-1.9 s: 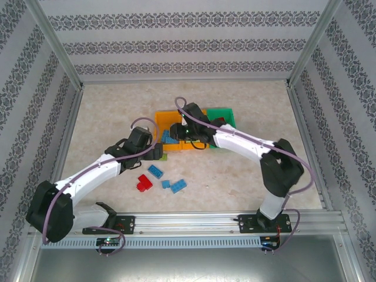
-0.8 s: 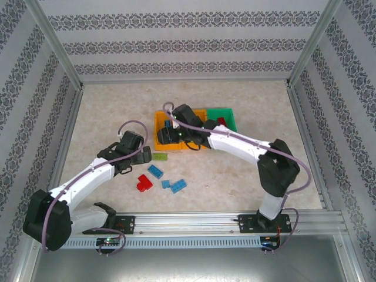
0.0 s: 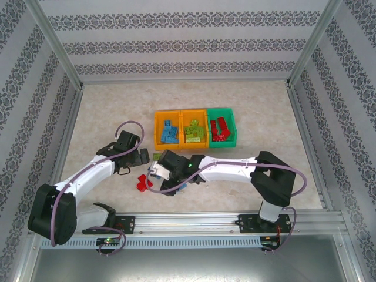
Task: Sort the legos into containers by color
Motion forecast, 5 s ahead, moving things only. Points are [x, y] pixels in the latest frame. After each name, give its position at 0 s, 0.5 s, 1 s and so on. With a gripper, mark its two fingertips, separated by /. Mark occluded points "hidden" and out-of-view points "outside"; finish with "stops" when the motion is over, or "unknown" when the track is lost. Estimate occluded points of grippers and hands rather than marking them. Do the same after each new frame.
robot's left gripper: [123, 162]/[144, 157] [123, 163]/[144, 159] [123, 164]/[143, 160] [123, 165]/[143, 161] [123, 165]/[143, 161] [121, 166]/[142, 161] [118, 178]/[138, 169] [127, 190]/[143, 183] [133, 193]/[145, 187] stops
robot's right gripper: [164, 189]/[169, 175] [164, 193]/[167, 180] [164, 190]/[166, 184] [163, 179]/[164, 175] [168, 146]/[171, 143] [169, 124]/[174, 123] [164, 120]/[175, 119] stops

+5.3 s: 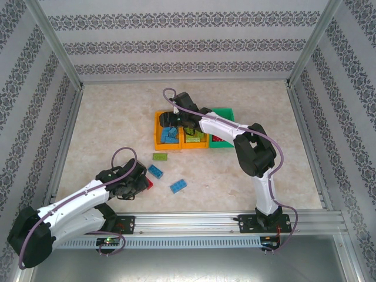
robot's left gripper: [133, 191]/[144, 185] [134, 191]/[142, 186] [134, 191]/[139, 188] [134, 187]/[138, 184] [151, 162]/[155, 160] [206, 130]/[210, 131] [223, 124]/[227, 125] [221, 126]/[225, 126] [216, 124]/[231, 125] [202, 111]/[222, 111] [142, 129]/[160, 123]
robot's right gripper: [163, 121]/[175, 120] [163, 120]/[175, 120] [163, 120]/[175, 120] [164, 120]/[176, 120] [199, 120]/[212, 122] [228, 147]/[242, 152] [232, 155]/[245, 160] [232, 158]/[245, 164] [227, 161]/[240, 165] [207, 157]/[222, 156] [153, 174]/[165, 164]

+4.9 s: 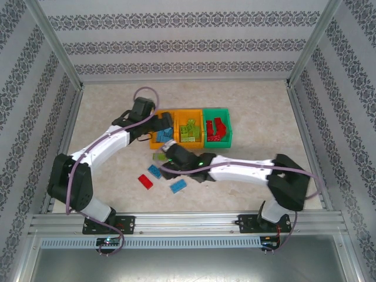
long red brick: [145, 182] [145, 182] hidden hidden hidden [171, 153] [194, 138] [213, 126] [212, 125] stops
robot's left gripper: [151, 126]/[169, 121] [125, 136]/[143, 128] [121, 142]/[139, 133] [120, 144]/[138, 135] [120, 144]/[138, 135] [119, 149]/[138, 140] [131, 157]/[151, 154] [138, 163]/[158, 165] [139, 167]/[159, 170] [144, 165]/[163, 170] [143, 167]/[161, 172]
robot's right gripper: [164, 168]/[177, 160] [145, 184]/[156, 174] [142, 190]/[152, 179] [143, 188]/[151, 180] [150, 186]/[154, 182] [182, 149]/[188, 147] [215, 128]/[221, 129] [212, 121]/[221, 122] [210, 120]/[223, 121] [212, 119]/[225, 121] [215, 120]/[229, 122]

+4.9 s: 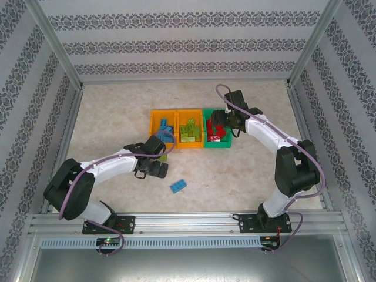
robot's left gripper: [143, 167]/[162, 172] [146, 168]/[162, 173] [148, 169]/[159, 173] [149, 151]/[162, 155] [155, 126]/[167, 129] [160, 123]/[172, 124] [157, 123]/[176, 123] [155, 121]/[175, 120] [152, 121]/[173, 120] [136, 131]/[158, 129] [130, 149]/[151, 148]
robot's right gripper: [215, 120]/[229, 122] [216, 120]/[229, 122] [216, 120]/[230, 122] [210, 126]/[224, 127] [200, 157]/[215, 154] [178, 187]/[195, 176] [172, 193]/[189, 180] [171, 192]/[185, 182] [175, 189]/[186, 181] [175, 156]/[187, 152] [165, 122]/[175, 122]

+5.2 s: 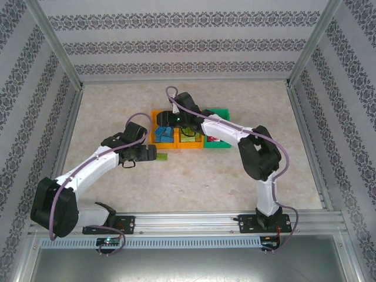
lime green brick: [160, 156] [160, 156] hidden hidden hidden hidden hidden hidden hidden [189, 129] [189, 129]
robot's left gripper: [131, 155]/[152, 154] [141, 161]/[161, 162] [146, 163]/[166, 163] [149, 159]/[169, 160] [151, 157]/[170, 159] [155, 158]/[167, 158] [157, 158]/[168, 159] [176, 134]/[187, 136] [182, 125]/[196, 127] [176, 124]/[196, 126] [138, 124]/[158, 130]
robot's right gripper: [159, 120]/[169, 121] [160, 117]/[172, 119] [159, 116]/[172, 118] [162, 116]/[176, 118] [174, 119]/[189, 121] [195, 127]/[212, 129] [222, 136]/[240, 139] [228, 150]/[246, 153] [238, 136]/[259, 137] [254, 137]/[276, 140] [247, 131]/[267, 133]

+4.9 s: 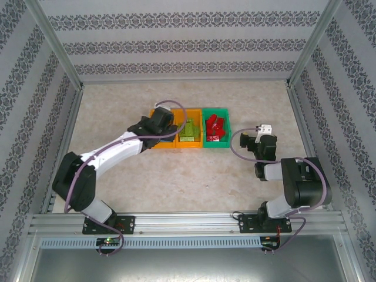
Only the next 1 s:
robot's left gripper: [150, 122]/[170, 128] [111, 136]/[132, 138] [112, 132]/[132, 133]

